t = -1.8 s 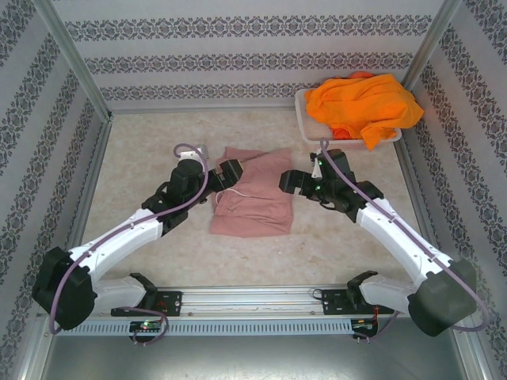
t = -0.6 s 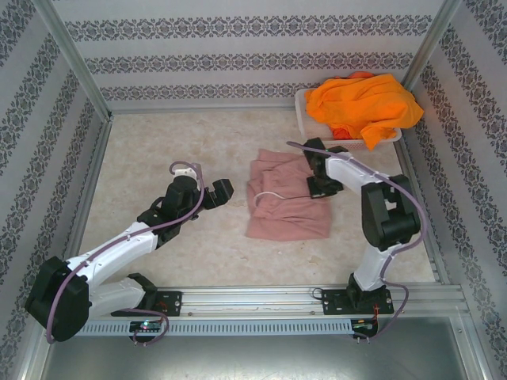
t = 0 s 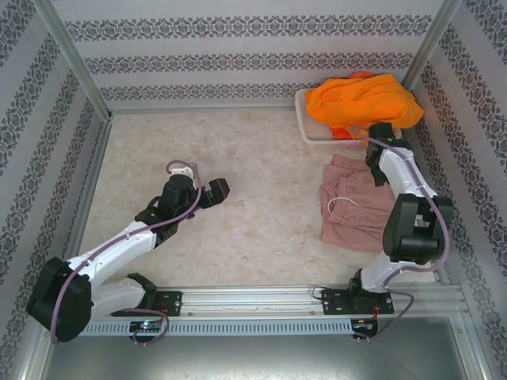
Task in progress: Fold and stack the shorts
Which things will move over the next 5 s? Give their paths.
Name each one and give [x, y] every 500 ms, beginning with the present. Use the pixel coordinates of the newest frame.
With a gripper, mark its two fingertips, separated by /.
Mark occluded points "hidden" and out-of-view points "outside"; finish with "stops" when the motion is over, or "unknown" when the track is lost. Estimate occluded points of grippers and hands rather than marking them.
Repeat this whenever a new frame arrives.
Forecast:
pink shorts: [363, 203] [364, 203] [364, 203] [364, 203] [364, 203] [364, 203] [364, 203] [367, 205] [376, 210] stops
orange shorts: [365, 105] [365, 105] [365, 105] [364, 104] [339, 89] [306, 125] [271, 174] [250, 203] [250, 203] [241, 199] [195, 187]
robot's left gripper: [202, 190]/[225, 184] [203, 189]/[225, 183] [201, 189]/[223, 183] [201, 191]/[224, 185] [199, 190]/[222, 183] [182, 176]/[205, 170] [178, 182]/[203, 174] [190, 203]/[212, 193] [188, 206]/[212, 196] [206, 210]/[209, 208] [128, 123]/[130, 123]
robot's right gripper: [391, 182]/[413, 179] [350, 105]/[379, 105] [343, 119]/[362, 117] [356, 102]/[357, 102] [359, 50]/[359, 50] [285, 94]/[291, 94] [287, 164]/[314, 165] [314, 199]/[338, 210] [325, 200]/[350, 212] [280, 200]/[307, 199] [267, 193]/[294, 189]

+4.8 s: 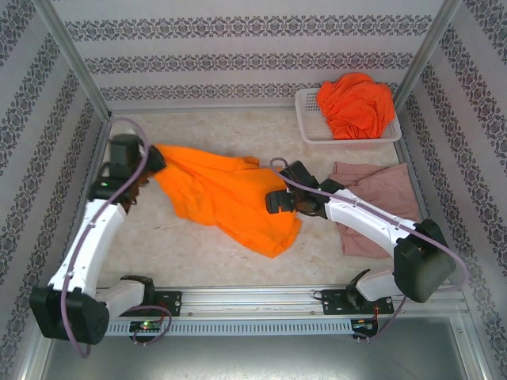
orange shorts: [227, 195] [147, 174] [203, 191] [203, 190] [202, 189] [202, 189] [203, 187] [202, 184] [179, 165] [122, 162] [147, 164]
robot's left gripper: [158, 156]/[159, 156] [165, 108]/[167, 108] [237, 140]/[268, 146] [215, 191]/[235, 197] [215, 217]/[232, 224] [215, 220]/[226, 224] [216, 221]/[216, 221] [204, 223]/[204, 223] [160, 171]/[160, 171] [64, 135]/[64, 135] [141, 120]/[141, 120]
robot's right gripper: [273, 202]/[300, 199] [270, 183]/[298, 181] [306, 185]/[331, 190] [272, 181]/[293, 188] [267, 186]/[284, 194] [266, 187]/[279, 192] [275, 182]/[277, 183] [279, 180]/[279, 180] [217, 98]/[217, 98] [158, 96]/[158, 96] [200, 64]/[200, 64]

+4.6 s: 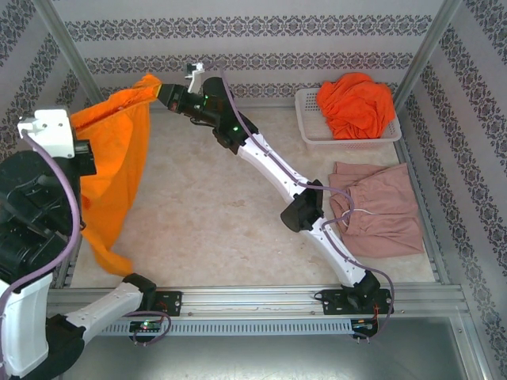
orange shorts: [109, 162] [157, 164] [206, 167] [217, 168] [218, 168] [218, 168] [218, 168] [218, 166] [213, 162] [195, 167] [196, 167]
robot's left gripper: [63, 124]/[63, 124] [173, 137]/[174, 137] [272, 188]/[273, 188] [251, 169]/[280, 184] [170, 226]/[194, 220] [168, 243]/[184, 231] [175, 237]/[187, 228] [179, 226]/[185, 222] [165, 186]/[165, 185] [146, 186]/[146, 186] [148, 189]/[149, 189]
robot's right gripper: [158, 89]/[158, 89] [212, 64]/[212, 64] [250, 110]/[250, 110] [273, 92]/[291, 99] [276, 138]/[301, 143] [293, 167]/[317, 172] [294, 173]/[318, 176] [292, 176]/[315, 179] [277, 191]/[301, 179] [261, 207]/[273, 184] [249, 185]/[253, 178]

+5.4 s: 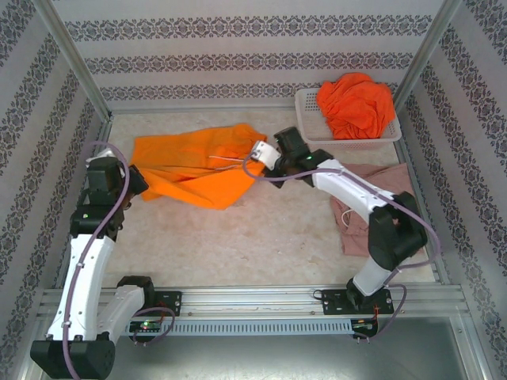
orange shorts: [200, 165] [204, 184] [204, 186] [204, 186] [204, 186] [202, 186] [203, 182] [212, 175] [222, 184] [216, 165] [197, 101]
robot's left gripper: [135, 174]/[135, 174] [134, 183]/[134, 183] [138, 192]/[139, 192] [139, 194]/[139, 194] [141, 194]/[141, 194] [141, 193]/[142, 193] [142, 192]/[142, 192] [136, 180]/[137, 180] [147, 208]/[147, 207] [143, 178]/[143, 177] [116, 67]/[117, 66]
robot's right gripper: [265, 170]/[265, 170] [263, 187]/[274, 177] [262, 207]/[278, 212] [266, 211]/[275, 219] [262, 214]/[272, 224] [255, 213]/[259, 218] [264, 209]/[264, 209] [289, 190]/[289, 190] [297, 213]/[297, 213] [285, 170]/[285, 170] [268, 58]/[268, 58]

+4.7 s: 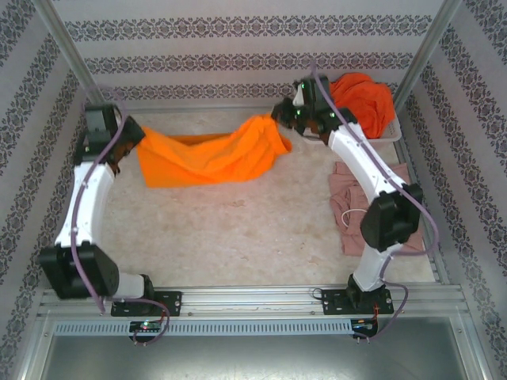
orange shorts: [212, 154] [186, 65] [200, 124] [212, 190] [200, 171] [204, 167] [210, 161] [216, 162] [216, 162] [217, 162] [214, 168]
robot's left gripper: [136, 131]/[136, 131] [78, 15]/[78, 14] [100, 137]/[100, 137] [125, 209]/[125, 209] [112, 164]/[112, 164] [126, 131]/[126, 131] [148, 115]/[148, 114] [145, 109]/[162, 100] [156, 149]/[176, 134] [164, 180]/[183, 166] [163, 196]/[182, 182]
robot's right gripper: [274, 115]/[274, 115] [276, 28]/[276, 28] [282, 94]/[282, 94] [272, 220]/[272, 220] [282, 185]/[282, 185] [288, 168]/[288, 168] [292, 162]/[292, 162] [298, 141]/[309, 156] [245, 150]/[261, 163] [255, 139]/[269, 155] [259, 138]/[272, 154]

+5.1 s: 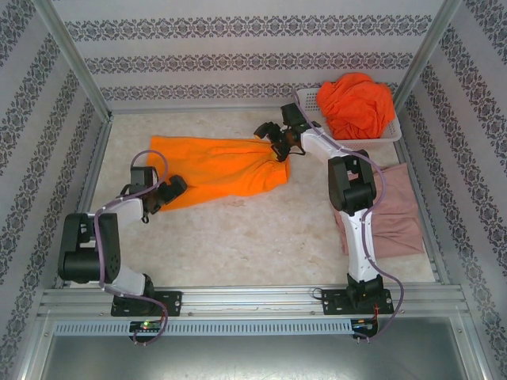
orange shorts: [214, 169] [214, 172] [214, 174] [216, 174] [219, 175] [220, 175] [221, 177] [223, 180] [223, 183] [220, 183] [216, 182]
robot's left gripper: [163, 200]/[182, 185] [160, 194]/[179, 180] [167, 207]/[185, 190] [161, 212]/[178, 195] [152, 199]/[169, 182] [162, 195]/[176, 177] [163, 210]/[178, 193] [153, 213]/[170, 197] [152, 206]/[170, 189] [158, 203]/[175, 187] [159, 198]/[175, 181]
robot's right gripper: [259, 137]/[272, 153] [253, 131]/[269, 148] [233, 167]/[252, 180] [254, 163]/[272, 177] [256, 166]/[274, 180] [246, 137]/[263, 152] [252, 140]/[268, 155] [250, 156]/[269, 170] [289, 172]/[310, 179] [285, 185]/[301, 190] [284, 186]/[284, 186]

